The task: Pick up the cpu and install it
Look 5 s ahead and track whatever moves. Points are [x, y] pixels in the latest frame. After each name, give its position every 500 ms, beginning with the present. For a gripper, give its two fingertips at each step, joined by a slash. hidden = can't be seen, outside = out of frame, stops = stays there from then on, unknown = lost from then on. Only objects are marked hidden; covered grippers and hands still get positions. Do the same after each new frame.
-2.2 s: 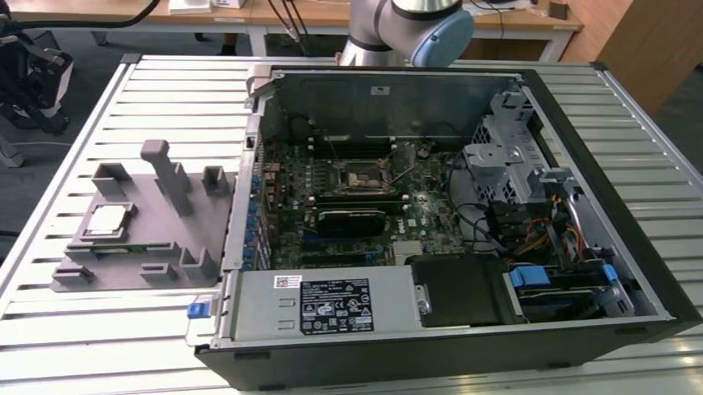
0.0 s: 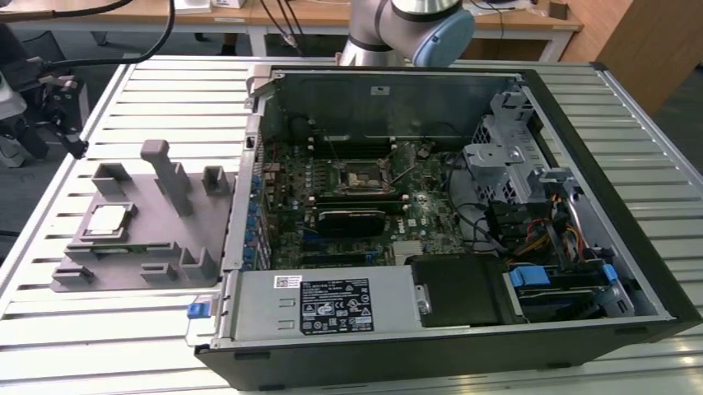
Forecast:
gripper: [90, 160]/[57, 162] [90, 162]/[58, 164] [91, 163]/[59, 165] [94, 165]/[56, 168] [97, 170]/[58, 173] [99, 176]/[62, 178] [103, 184]/[62, 185] [108, 188]/[63, 188] [112, 192]/[63, 192] [114, 196]/[66, 196] [116, 198]/[68, 198]

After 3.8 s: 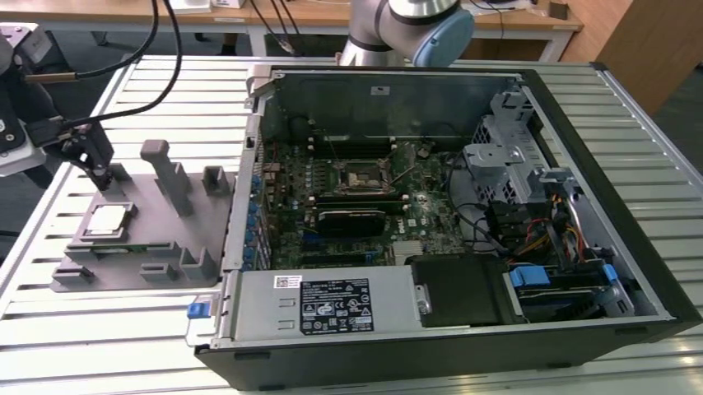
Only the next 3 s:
gripper: [111, 190]/[62, 190] [114, 195]/[65, 194] [115, 197]/[67, 197] [118, 200]/[70, 200] [120, 204]/[74, 204] [123, 208]/[77, 207] [125, 211]/[80, 210]

